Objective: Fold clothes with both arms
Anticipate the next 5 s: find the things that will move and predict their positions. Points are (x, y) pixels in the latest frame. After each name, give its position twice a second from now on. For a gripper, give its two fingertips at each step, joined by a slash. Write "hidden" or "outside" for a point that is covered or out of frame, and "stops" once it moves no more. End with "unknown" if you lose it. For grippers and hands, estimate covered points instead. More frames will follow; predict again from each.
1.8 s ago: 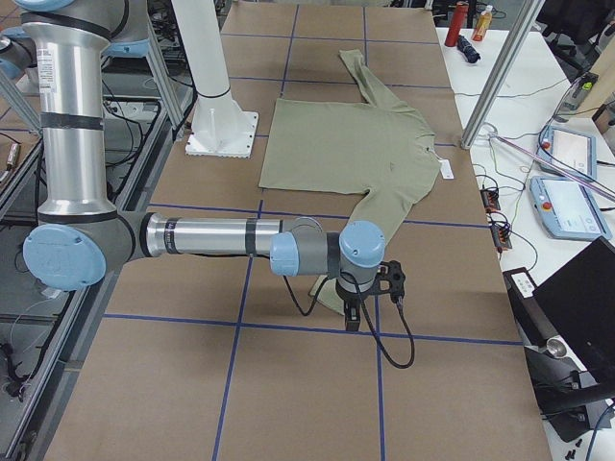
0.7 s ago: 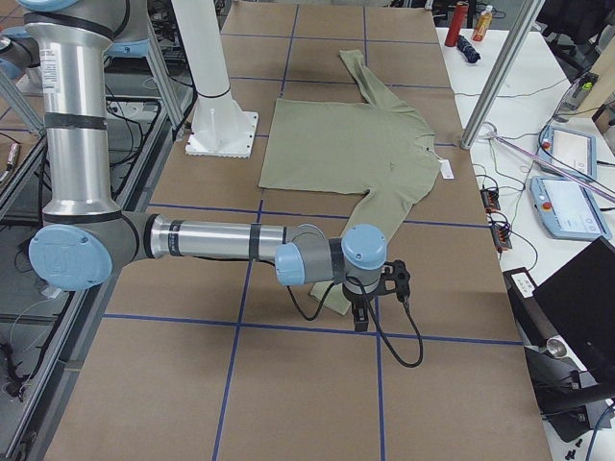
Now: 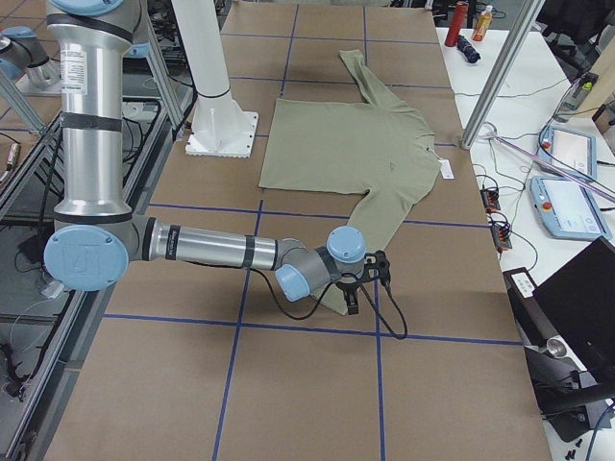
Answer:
olive green long-sleeve shirt: (356, 158) (356, 158) (356, 158) (356, 158) (356, 158) (356, 157) (356, 156) (356, 155) (356, 152) (353, 147) (352, 145)
robot's right gripper: (347, 278)/(352, 307) (335, 280)/(340, 307) (329, 287)/(332, 314) (326, 288)/(330, 315) (326, 293)/(328, 313) (327, 294)/(329, 307) (332, 294)/(332, 295) (346, 262)/(346, 263) (379, 191)/(379, 191) (393, 129)/(393, 129) (385, 95)/(385, 96)

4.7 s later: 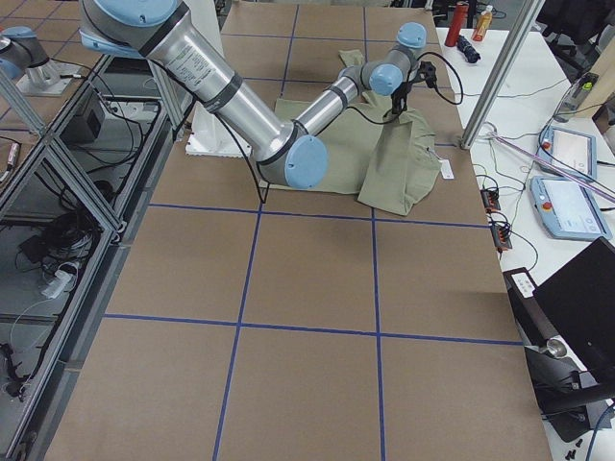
robot's left gripper: outside outside outside outside outside outside/(360, 2) (356, 19)/(357, 26) (347, 39)/(351, 47) (345, 45)/(349, 54) stops
robot's right gripper: (394, 114)/(394, 115) (380, 93)/(380, 94) (370, 90)/(370, 91) (364, 80)/(367, 86) (357, 73)/(364, 90) (359, 80)/(364, 96) (367, 106)/(370, 122) (371, 141)/(377, 158) (370, 164)/(377, 184) stops

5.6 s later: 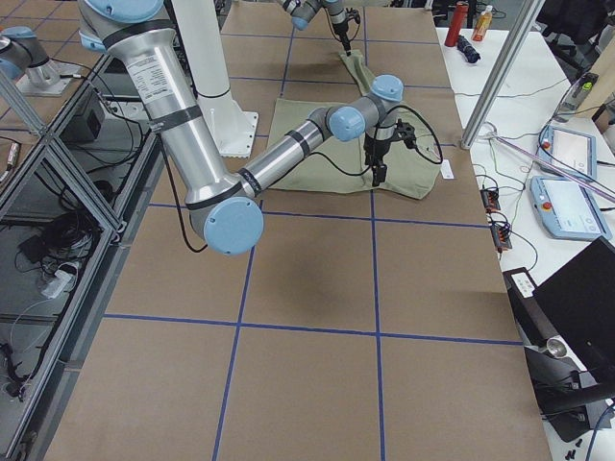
robot's left gripper: (345, 51)/(347, 56) (346, 52)/(347, 55) (347, 53)/(347, 54) (355, 53)/(355, 54) (376, 58)/(376, 58) (388, 74)/(388, 75) (371, 104)/(371, 104) (353, 132)/(354, 132) (337, 158)/(337, 159) (334, 158)/(342, 165) (338, 131)/(344, 140)
robot's right gripper: (367, 165)/(375, 185) (367, 165)/(375, 185) (368, 166)/(375, 186) (359, 177)/(365, 197) (344, 199)/(349, 221) (339, 212)/(344, 235) (336, 220)/(340, 244) (336, 221)/(340, 245) (337, 218)/(342, 242) (340, 211)/(345, 235) (339, 194)/(342, 217)

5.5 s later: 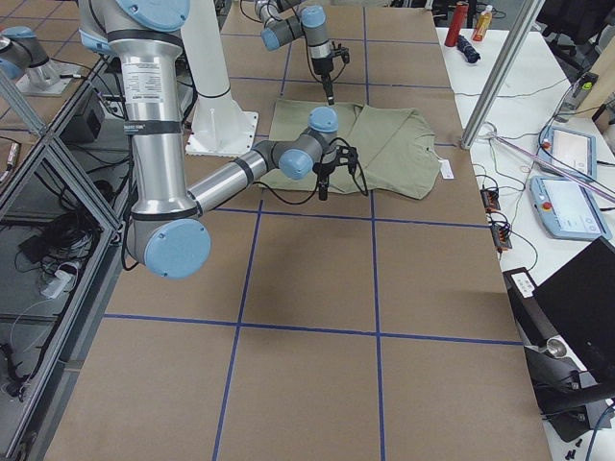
robot's left gripper: (328, 96)/(330, 105) (321, 75)/(321, 84) (320, 72)/(319, 82) (320, 72)/(319, 81) (319, 71)/(319, 80) (319, 71)/(319, 80) (319, 71)/(319, 80) (304, 79)/(305, 89) (279, 93)/(281, 104) (277, 98)/(279, 109) (277, 98)/(279, 107)
robot's right gripper: (323, 177)/(323, 199) (288, 170)/(284, 189) (268, 174)/(264, 192) (265, 178)/(261, 194) (264, 179)/(260, 192) (263, 181)/(261, 187) (262, 181)/(262, 181) (265, 174)/(265, 174) (268, 171)/(268, 172) stops

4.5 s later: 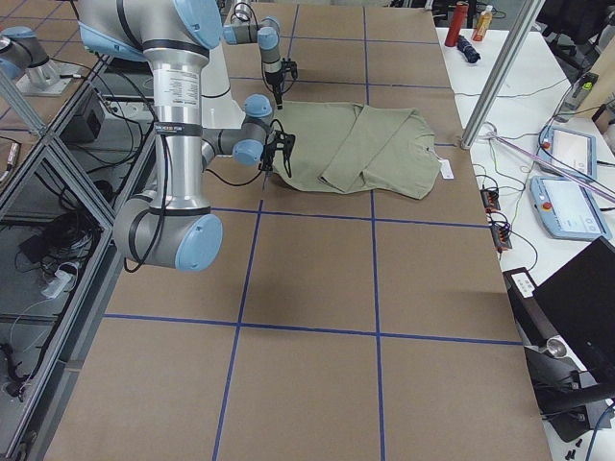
olive green long-sleeve shirt: (353, 149) (353, 149) (353, 148) (353, 148) (353, 147) (347, 145) (339, 143) (330, 141) (339, 141) (347, 142) (352, 143)
robot's left gripper: (277, 98)/(279, 109) (277, 98)/(279, 107) (277, 99)/(278, 107) (277, 102)/(278, 106) (277, 101)/(277, 101) (273, 88)/(273, 89) (252, 75)/(252, 75) (253, 69)/(253, 70) (286, 65)/(286, 65) (319, 62)/(319, 62) (346, 72)/(347, 72)
robot's right gripper: (270, 169)/(270, 170) (271, 169)/(270, 170) (271, 170)/(271, 170) (272, 170)/(271, 171) (274, 170)/(273, 171) (265, 164)/(264, 164) (238, 150)/(238, 151) (249, 148)/(248, 148) (290, 145)/(290, 145) (329, 144)/(329, 145) (356, 150)/(356, 151)

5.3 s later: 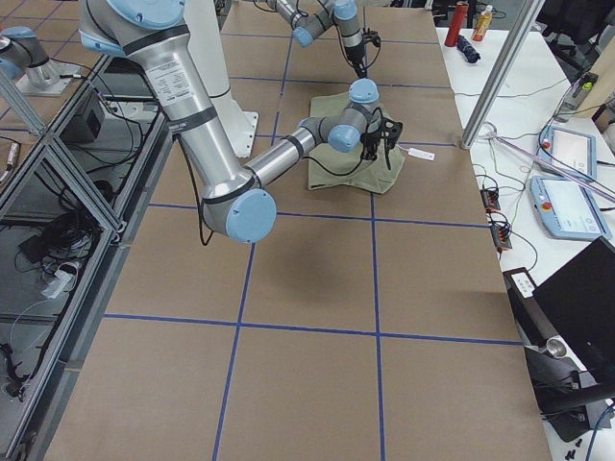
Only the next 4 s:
robot's left gripper: (359, 83)/(360, 83) (372, 90)/(372, 91) (378, 94)/(378, 95) (380, 95)/(380, 95) (381, 94)/(381, 94) (382, 94)/(382, 95) (380, 91)/(384, 97) (377, 86)/(385, 94) (376, 83)/(383, 92)
robot's right gripper: (371, 157)/(371, 158) (384, 161)/(384, 162) (389, 168)/(389, 169) (391, 169)/(391, 170) (392, 170)/(392, 171) (390, 169)/(389, 170) (391, 163)/(384, 178) (367, 160)/(359, 179) (335, 168)/(327, 188)

